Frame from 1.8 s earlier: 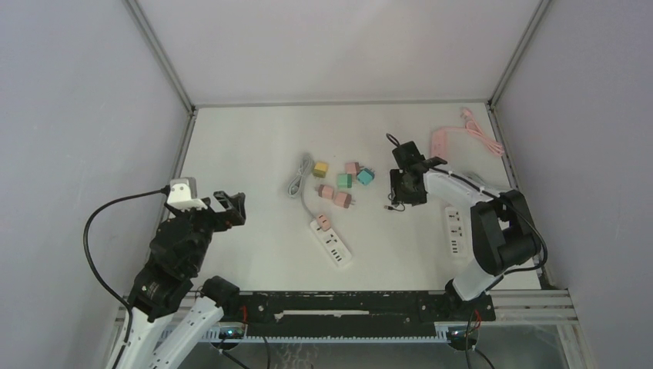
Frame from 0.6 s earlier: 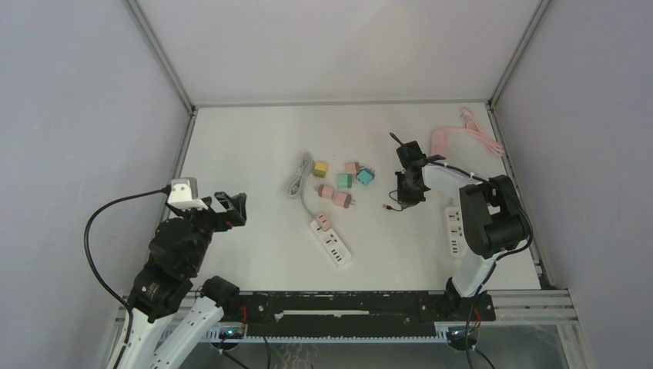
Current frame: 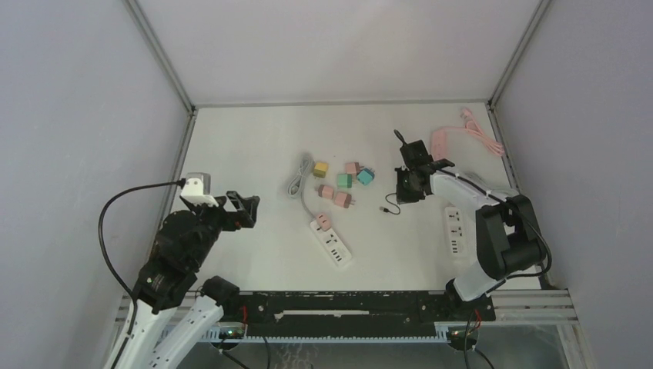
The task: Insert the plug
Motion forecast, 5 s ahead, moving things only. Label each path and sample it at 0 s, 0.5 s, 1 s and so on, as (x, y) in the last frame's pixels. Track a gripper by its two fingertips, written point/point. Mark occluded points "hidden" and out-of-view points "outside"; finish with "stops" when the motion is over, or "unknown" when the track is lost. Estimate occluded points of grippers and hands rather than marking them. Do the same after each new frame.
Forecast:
short black USB cable: (391, 204) (390, 205) (391, 206) (391, 207) (385, 212) (378, 214) (369, 214) (359, 213) (351, 211) (344, 209) (331, 208)
robot's left gripper: (227, 196)/(257, 196) (252, 196)/(277, 199) (251, 196)/(277, 199) (250, 196)/(277, 199) (251, 197)/(278, 200) (261, 198)/(285, 200) (282, 200)/(303, 201) (305, 203)/(322, 201) (327, 201)/(342, 199) (339, 206)/(346, 205) (326, 198)/(335, 197)
robot's right gripper: (399, 201)/(399, 201) (389, 206)/(394, 206) (382, 212)/(392, 208) (384, 212)/(391, 209) (380, 214)/(380, 214) (374, 214)/(374, 214) (365, 211)/(365, 211) (354, 210)/(354, 210) (347, 211)/(347, 211) stops

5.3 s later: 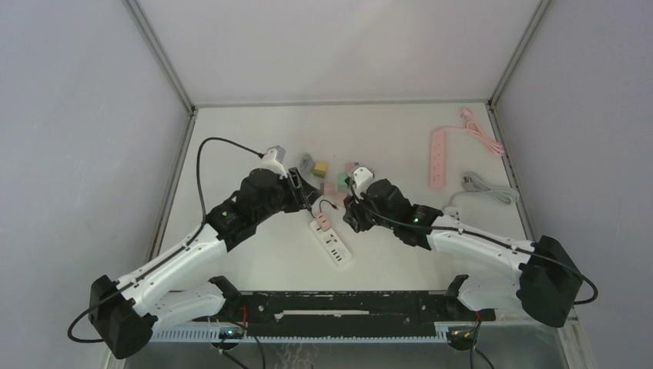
short black USB cable: (324, 207) (322, 207) (318, 209) (318, 209) (321, 209) (331, 209) (346, 210) (349, 207) (352, 205) (355, 205) (354, 213)
robot's left gripper: (308, 194)/(319, 191) (288, 205)/(305, 200) (275, 205)/(293, 197) (272, 206)/(291, 198) (269, 205)/(288, 197) (275, 206)/(293, 198) (286, 206)/(303, 200) (298, 206)/(315, 202) (303, 189)/(324, 200) (311, 187)/(330, 205) (325, 207)/(332, 235)
robot's right gripper: (344, 217)/(353, 210) (347, 232)/(357, 226) (327, 226)/(336, 219) (330, 212)/(340, 206) (335, 205)/(337, 204) (351, 209)/(351, 209) (360, 211)/(360, 211) (362, 198)/(362, 198) (368, 200)/(368, 200) (373, 204)/(373, 204) (370, 206)/(370, 206)

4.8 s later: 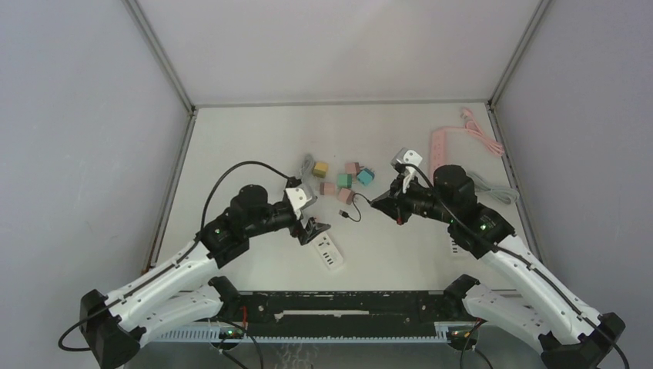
short black USB cable: (354, 208) (354, 221) (354, 217) (354, 213) (352, 208) (342, 202) (339, 204) (339, 207) (340, 209) (344, 210) (351, 208)
robot's left gripper: (318, 199)/(330, 225) (334, 215)/(335, 242) (341, 224)/(339, 243) (341, 227)/(340, 232) (339, 220)/(339, 220) (335, 202)/(335, 202) (331, 193)/(331, 193) (334, 194)/(334, 194) (336, 194)/(336, 194) (337, 194)/(337, 194) (329, 189)/(336, 201)
robot's right gripper: (371, 202)/(371, 202) (369, 211)/(369, 211) (368, 207)/(368, 207) (366, 203)/(366, 203) (365, 203)/(368, 198) (360, 203)/(370, 191) (351, 191)/(362, 183) (339, 191)/(350, 184) (334, 192)/(341, 188) (335, 193)/(338, 191) (343, 189)/(343, 189)

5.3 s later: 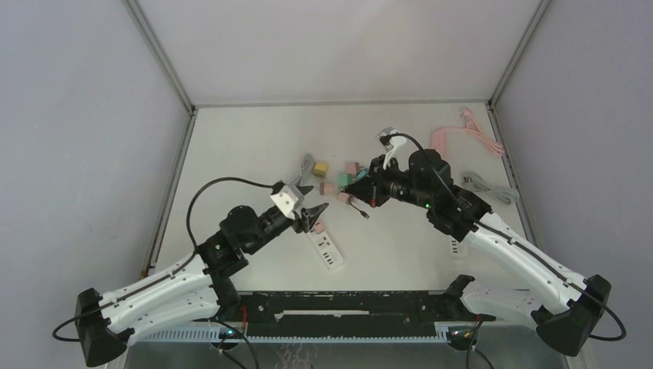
short black USB cable: (356, 207) (363, 215) (359, 225) (360, 223) (359, 224) (360, 236) (360, 245) (359, 246) (357, 246) stops
white power strip with grey cord: (324, 246) (324, 246) (324, 246) (324, 246) (326, 245) (334, 239) (340, 235) stops
pink USB charger with two ports: (316, 223) (316, 223) (316, 223) (316, 223) (317, 223) (323, 219) stops
robot's left gripper: (314, 187)/(328, 202) (289, 203)/(311, 209) (293, 228)/(308, 223) (304, 242)/(315, 235) (315, 246)/(321, 240) (328, 236)/(331, 232) stops
robot's right gripper: (347, 187)/(347, 187) (351, 199)/(351, 199) (347, 209)/(347, 209) (348, 208)/(348, 208) (347, 209)/(347, 209) (346, 223)/(346, 223) (350, 232)/(350, 232) (351, 239)/(351, 239) (347, 238)/(347, 238) stops

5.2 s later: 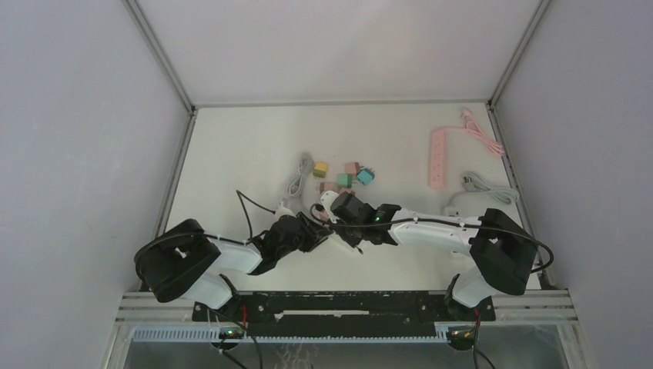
robot's left gripper: (327, 234)/(331, 230) (327, 234)/(331, 229) (325, 233)/(329, 228) (325, 232)/(330, 228) (324, 232)/(329, 228) (325, 232)/(329, 228) (326, 231)/(330, 227) (326, 231)/(330, 227) (324, 231)/(329, 227) (317, 227)/(323, 223) (305, 208)/(317, 207)

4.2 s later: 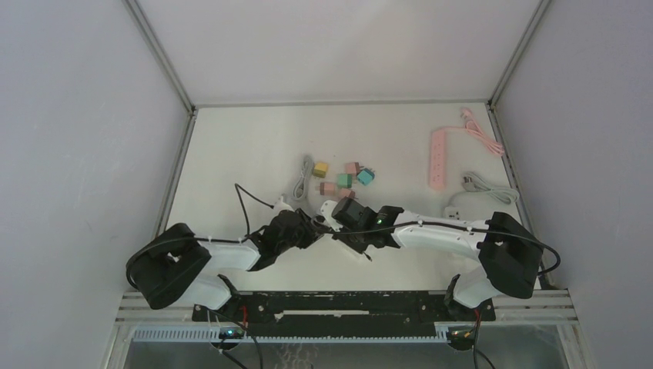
short black USB cable: (359, 249) (358, 244) (357, 240) (355, 236) (353, 232) (351, 232) (350, 233) (346, 233) (346, 228) stops
robot's left gripper: (323, 231)/(327, 227) (313, 222)/(321, 218) (303, 207)/(316, 209) (313, 207)/(326, 218) (331, 212)/(339, 225) (339, 212)/(343, 220) (342, 220)/(342, 220) (337, 217)/(337, 217) (335, 212)/(335, 212) (337, 207)/(337, 207) (338, 207)/(338, 207)
robot's right gripper: (352, 242)/(352, 242) (350, 237)/(350, 237) (351, 221)/(351, 221) (349, 217)/(349, 217) (345, 214)/(345, 214) (342, 216)/(342, 216) (341, 218)/(341, 217) (343, 216)/(353, 209) (339, 214)/(350, 211) (336, 208)/(341, 209) (339, 208)/(339, 208)

